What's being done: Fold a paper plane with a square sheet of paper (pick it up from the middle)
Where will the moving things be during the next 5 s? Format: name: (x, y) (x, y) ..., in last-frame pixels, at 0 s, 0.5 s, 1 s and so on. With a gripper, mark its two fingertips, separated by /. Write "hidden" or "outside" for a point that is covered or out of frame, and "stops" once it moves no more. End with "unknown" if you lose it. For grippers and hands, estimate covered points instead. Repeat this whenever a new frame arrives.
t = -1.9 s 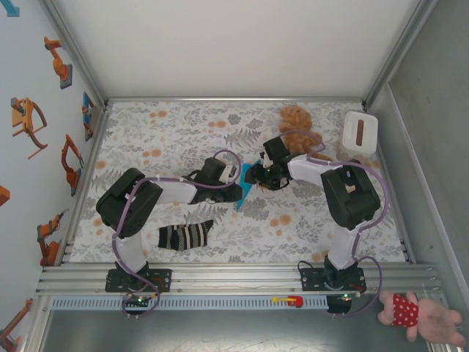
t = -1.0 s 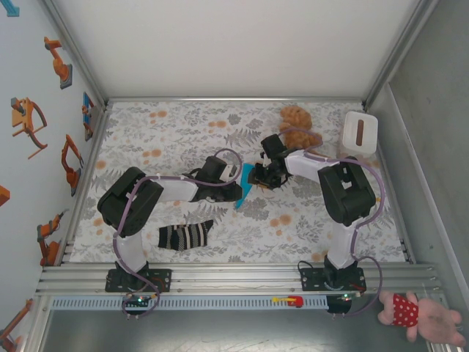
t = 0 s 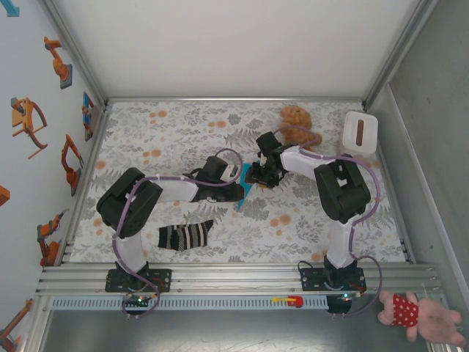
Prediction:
robot's left gripper: (240, 196)/(244, 196) (241, 190)/(244, 190) (245, 196)/(247, 195) (246, 196)/(247, 196) (245, 197)/(247, 197) (244, 198)/(245, 198) (240, 204)/(241, 204) (240, 205)/(241, 205) (240, 205)/(240, 205) (240, 200)/(242, 200) (240, 199)/(240, 199)
robot's right gripper: (248, 184)/(259, 187) (249, 184)/(259, 187) (249, 185)/(260, 188) (250, 186)/(260, 188) (250, 186)/(260, 189) (249, 183)/(259, 186) (248, 175)/(254, 177) (243, 184)/(245, 185) stops

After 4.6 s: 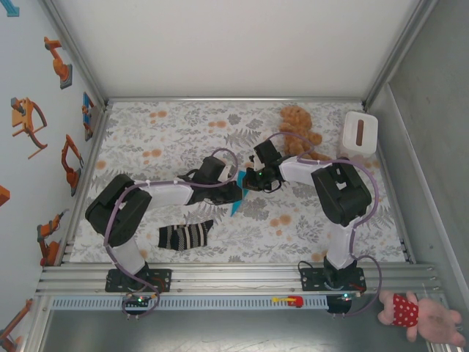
robot's right gripper: (243, 187)/(244, 187) (243, 186)/(243, 186) (244, 178)/(244, 178) (243, 186)/(244, 186) (250, 174)/(250, 174) (258, 166)/(258, 166) (260, 153)/(260, 153) (243, 181)/(243, 181) (240, 185)/(240, 185) stops

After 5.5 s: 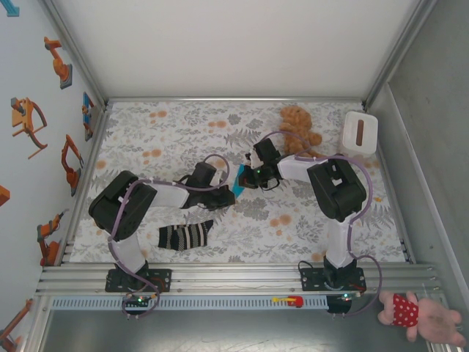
blue folded paper: (238, 183) (238, 183) (238, 184) (238, 184) (240, 185) (242, 186) (241, 187) (241, 187) (232, 177) (217, 172) (215, 177)
robot's left gripper: (235, 204)/(236, 204) (228, 210)/(229, 210) (238, 196)/(238, 196) (234, 202)/(235, 202) (218, 198)/(224, 197) (171, 174)/(195, 169) (155, 185)/(179, 179) (154, 185)/(179, 179) (159, 186)/(183, 180) (168, 187)/(187, 176) (180, 188)/(196, 178)
robot's right gripper: (239, 185)/(239, 185) (239, 186)/(239, 186) (238, 186)/(239, 186) (238, 186)/(239, 186) (238, 186)/(239, 186) (240, 173)/(253, 175) (237, 177)/(248, 181) (245, 183)/(249, 185) (246, 175)/(246, 176) (218, 165)/(218, 165) (224, 178)/(224, 178)

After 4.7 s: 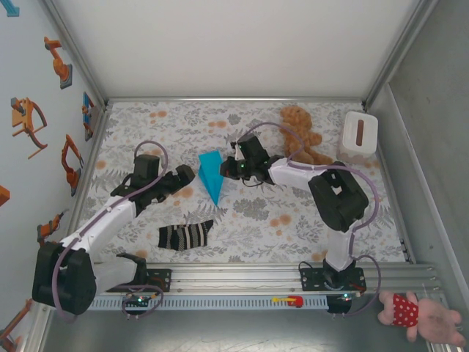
blue folded paper: (211, 174) (218, 179) (222, 181) (222, 181) (222, 180) (223, 180) (224, 181) (224, 182) stops
robot's left gripper: (172, 187)/(192, 175) (187, 191)/(200, 183) (203, 185)/(213, 179) (210, 181)/(215, 178) (211, 182)/(211, 182) (211, 181)/(211, 181) (211, 184)/(211, 184) (213, 184)/(213, 184) stops
robot's right gripper: (220, 171)/(220, 171) (227, 180)/(227, 180) (229, 180)/(229, 180) (229, 181)/(229, 181) (234, 181)/(234, 181) (237, 180)/(237, 180) (237, 181)/(239, 182) (236, 176)/(243, 178) (221, 191)/(232, 191) (218, 194)/(230, 192) (219, 196)/(230, 195)

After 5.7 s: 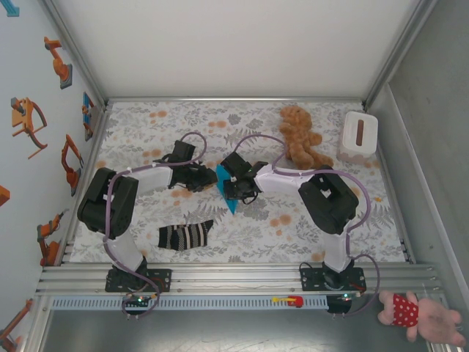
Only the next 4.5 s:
blue folded paper: (227, 186) (234, 177) (236, 167) (237, 166) (236, 163) (237, 158) (239, 154) (240, 150) stops
robot's left gripper: (213, 184)/(217, 182) (178, 178)/(196, 170) (162, 190)/(184, 179) (161, 191)/(183, 180) (162, 192)/(183, 181) (163, 193)/(185, 183) (164, 188)/(185, 177) (145, 173)/(168, 161) (117, 178)/(142, 166) (120, 173)/(146, 167)
robot's right gripper: (228, 195)/(232, 195) (237, 183)/(237, 183) (238, 170)/(238, 170) (238, 173)/(243, 172) (238, 171)/(245, 170) (237, 162)/(245, 161) (237, 160)/(245, 160) (247, 136)/(260, 136) (324, 155)/(351, 164) (335, 176)/(360, 185)

